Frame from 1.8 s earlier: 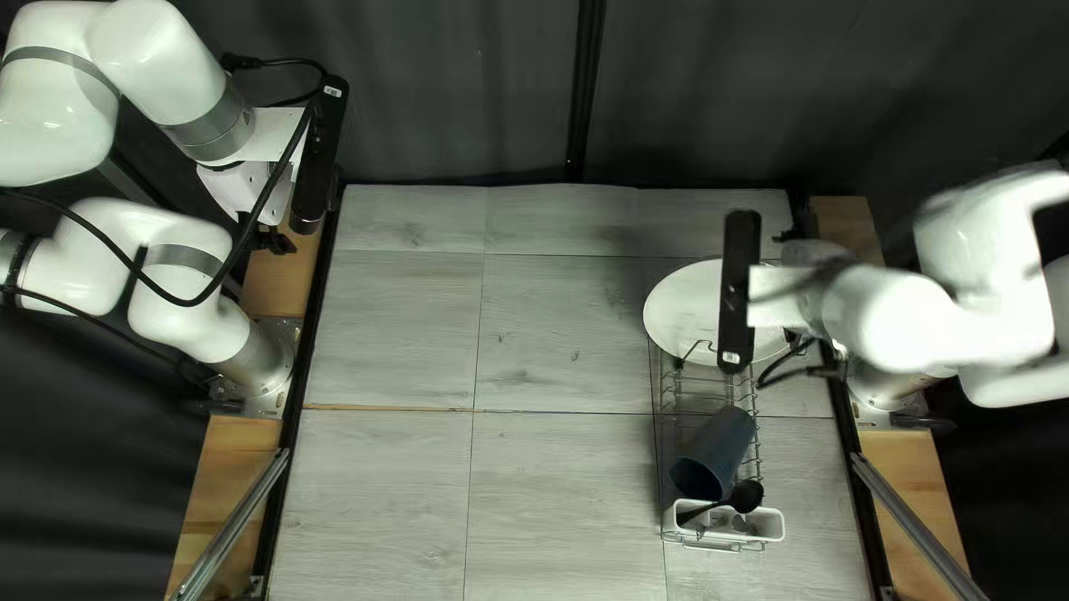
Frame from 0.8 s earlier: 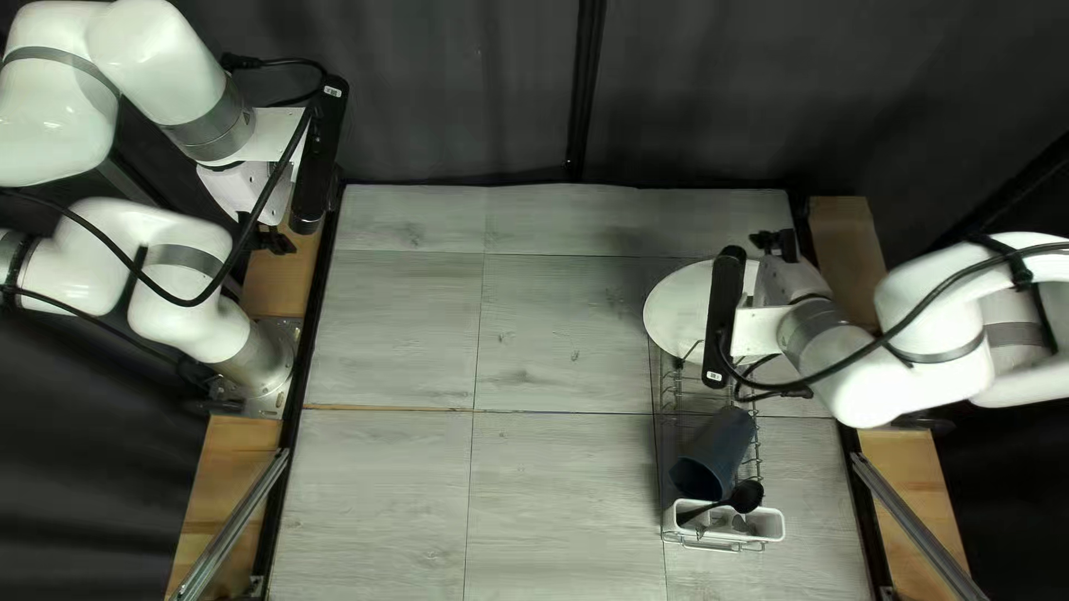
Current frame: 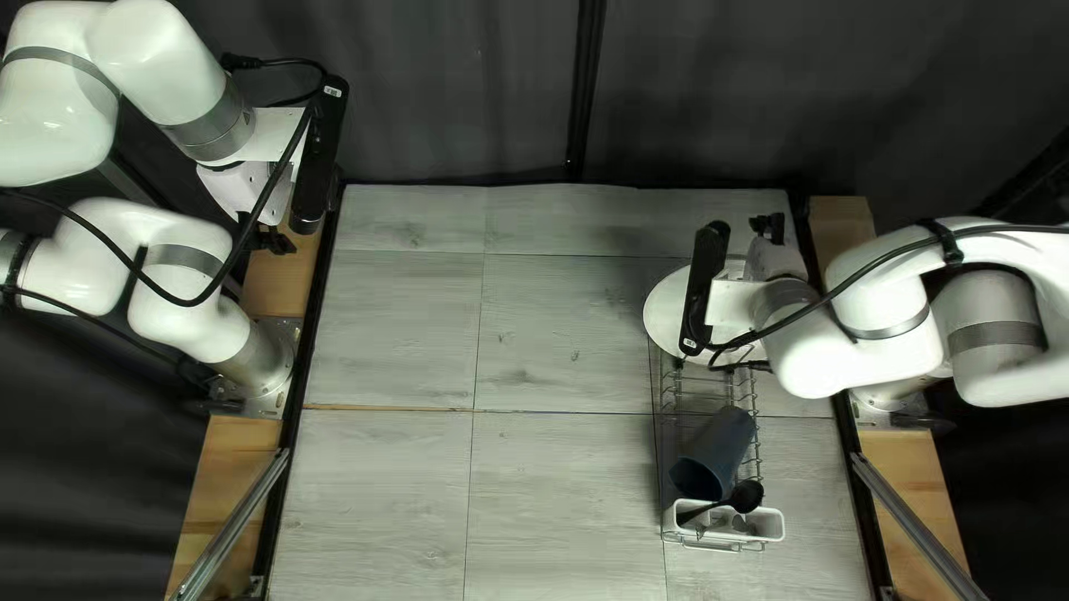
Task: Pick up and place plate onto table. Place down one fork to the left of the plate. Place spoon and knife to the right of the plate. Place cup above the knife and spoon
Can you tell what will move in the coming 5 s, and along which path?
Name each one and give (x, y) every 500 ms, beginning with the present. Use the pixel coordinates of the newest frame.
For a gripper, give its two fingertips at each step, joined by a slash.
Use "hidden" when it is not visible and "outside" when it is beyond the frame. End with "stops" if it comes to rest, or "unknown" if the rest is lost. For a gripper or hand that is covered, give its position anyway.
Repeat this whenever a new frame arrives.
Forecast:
white plate: (718, 312) (727, 308) (737, 304) (738, 265) (699, 256) (629, 288) (579, 334) (559, 358) (540, 383) (528, 399) (528, 399)
right gripper: (755, 224)/(742, 285) (753, 235)/(745, 273) (752, 245)/(748, 260) (764, 199)/(761, 212) (726, 182)/(723, 194) (650, 207)/(646, 218) (596, 252)/(593, 262) (573, 280)/(571, 290) (551, 308)/(549, 319) (565, 314)/(564, 344) (644, 282)/(647, 363)

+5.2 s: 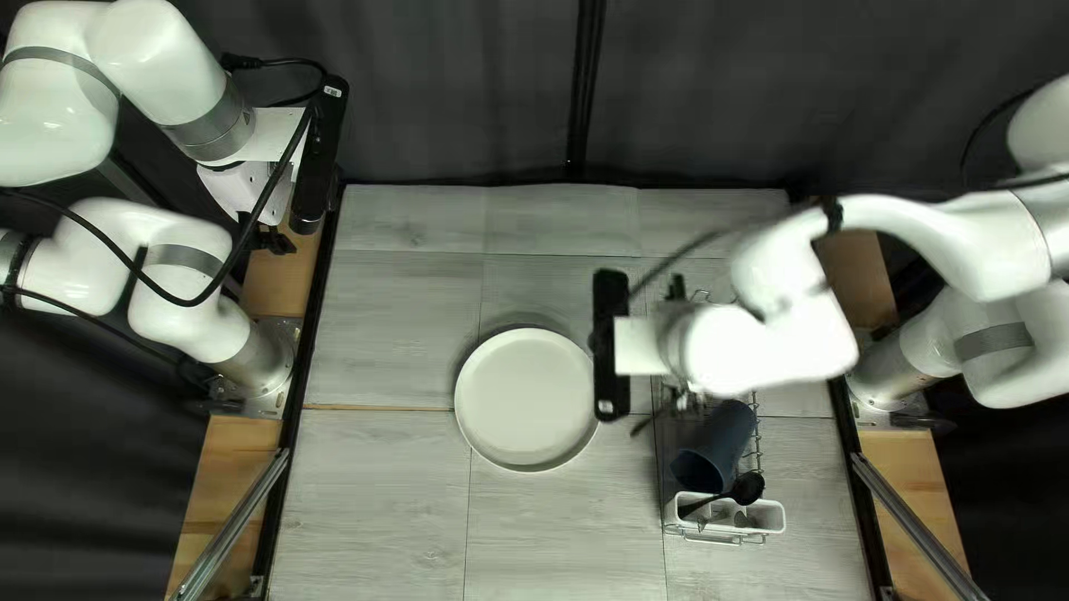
dark blue cup: (713, 447) (713, 447) (713, 447) (713, 447) (713, 447) (714, 449) (717, 458) (719, 462) (693, 371) (658, 331) (653, 309)
right gripper: (673, 292)/(676, 382) (671, 379)/(670, 458) (684, 385)/(673, 462) (701, 403)/(678, 474) (713, 422)/(680, 486) (703, 447)/(681, 482) (711, 450)/(697, 474) (717, 450)/(711, 462) (697, 356)/(690, 367) (660, 315)/(655, 326) (655, 290)/(651, 302)

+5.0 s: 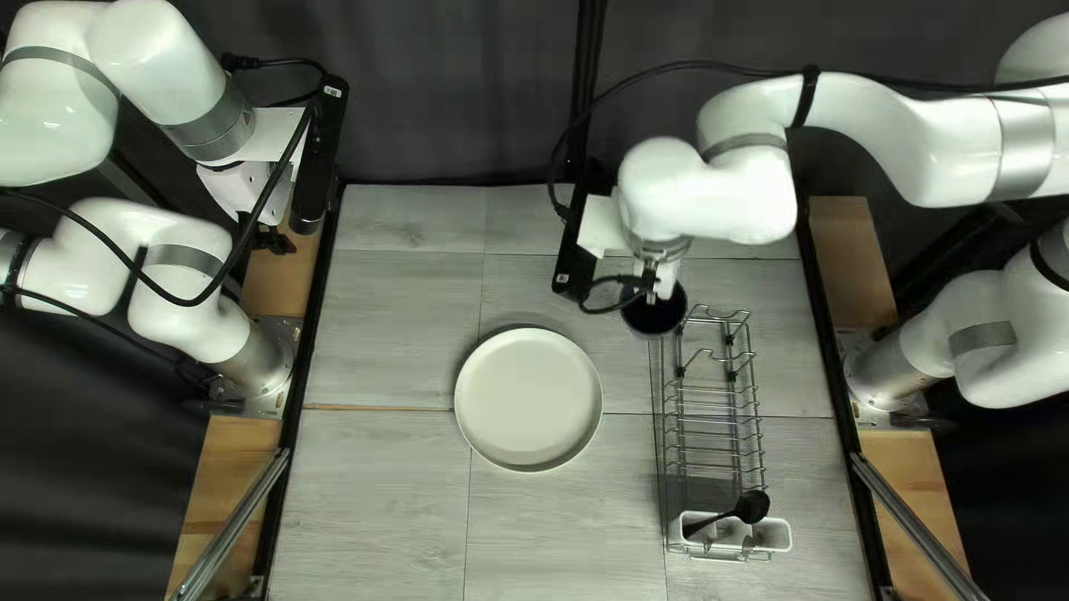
dark blue cup: (653, 309) (638, 289) (632, 284) (625, 281) (619, 280) stops
right gripper: (655, 290)/(651, 302) (641, 263)/(640, 275) (638, 255)/(636, 267) (634, 250)/(632, 261) (639, 249)/(639, 279) (666, 274)/(666, 325) (693, 299)/(694, 371) (721, 336)/(724, 426) (750, 392)/(759, 496) (765, 456)/(775, 562) (748, 503)/(757, 585)

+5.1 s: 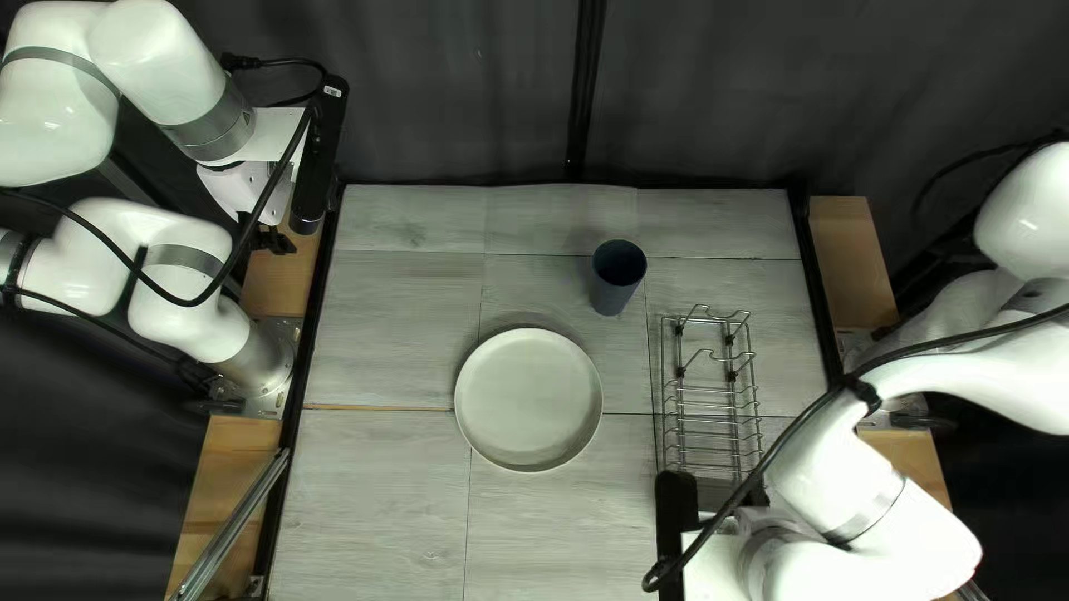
black knife: hidden hidden hidden hidden hidden hidden hidden (645, 391) (604, 365) (571, 363) (552, 369)
right gripper: (743, 507)/(752, 584) (746, 533)/(750, 552) (752, 536)/(753, 548) (776, 522)/(778, 534) (787, 497)/(789, 509) (786, 464)/(788, 476) (694, 393)/(692, 405) (638, 364)/(640, 374) (595, 326)/(604, 331) (563, 317)/(573, 318) (542, 319)/(557, 317)

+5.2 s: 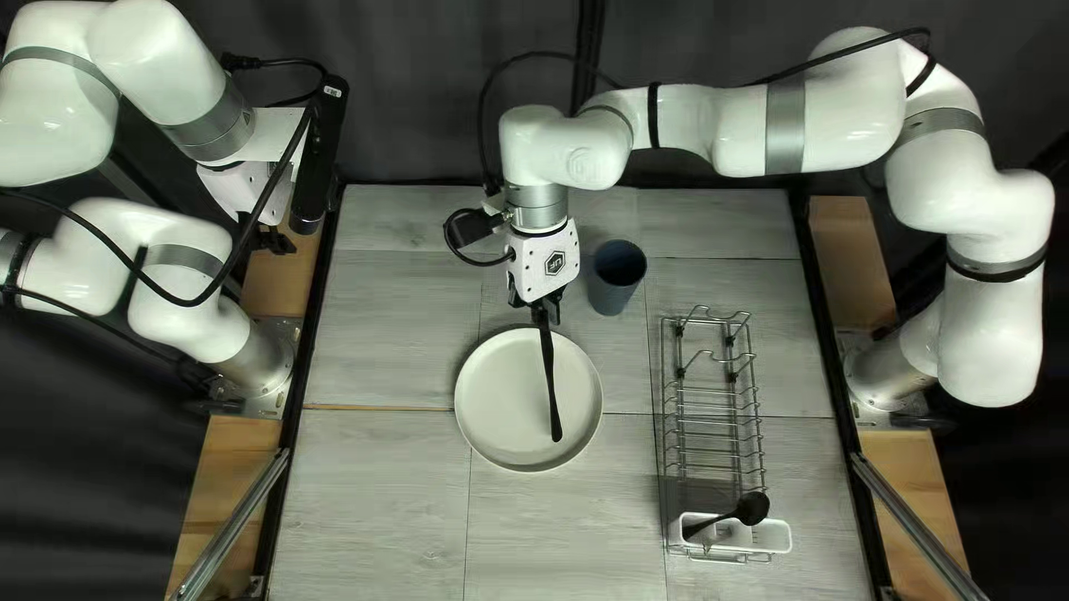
black knife: (548, 372) (540, 382) (534, 389) stops
right gripper: (538, 322)/(555, 319) (518, 331)/(557, 318) (505, 343)/(563, 320) (516, 366)/(578, 332) (535, 370)/(579, 351) (563, 375)/(586, 374) (701, 351)/(705, 371) (727, 341)/(729, 369) (734, 339)/(743, 375) (630, 321)/(691, 384) (595, 329)/(665, 386)

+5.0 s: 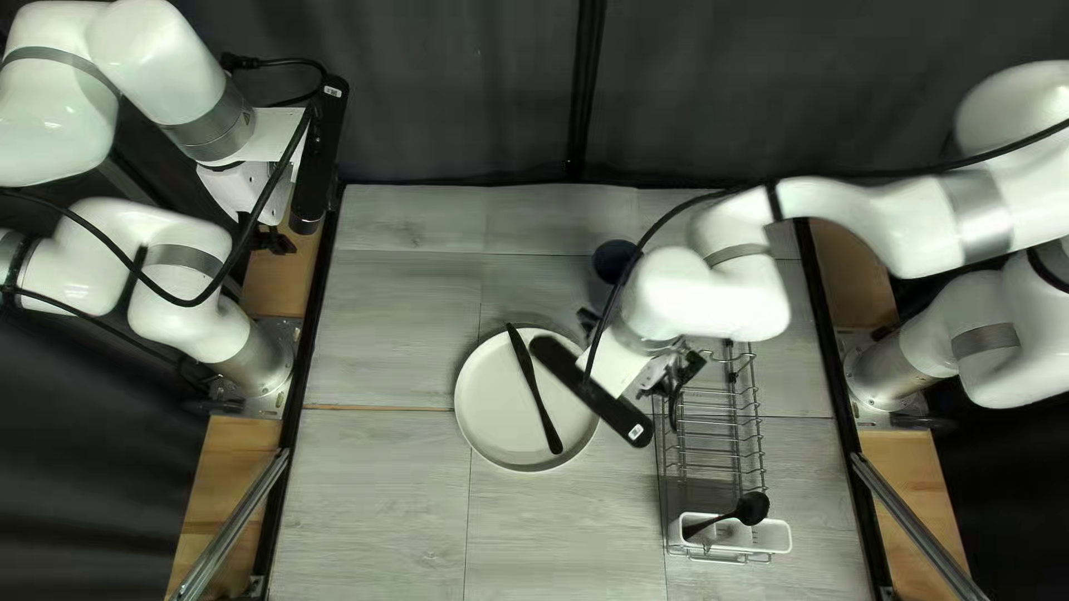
black knife: (534, 389) (534, 389) (534, 389) (534, 389) (534, 389) (535, 389) (542, 388) (590, 394) (624, 395) stops
right gripper: (595, 329)/(665, 386) (564, 341)/(640, 382) (538, 362)/(611, 380) (513, 382)/(582, 378) (500, 390)/(565, 372) (507, 391)/(557, 374) (536, 385)/(547, 381) (584, 387)/(595, 385) (617, 383)/(629, 384) stops

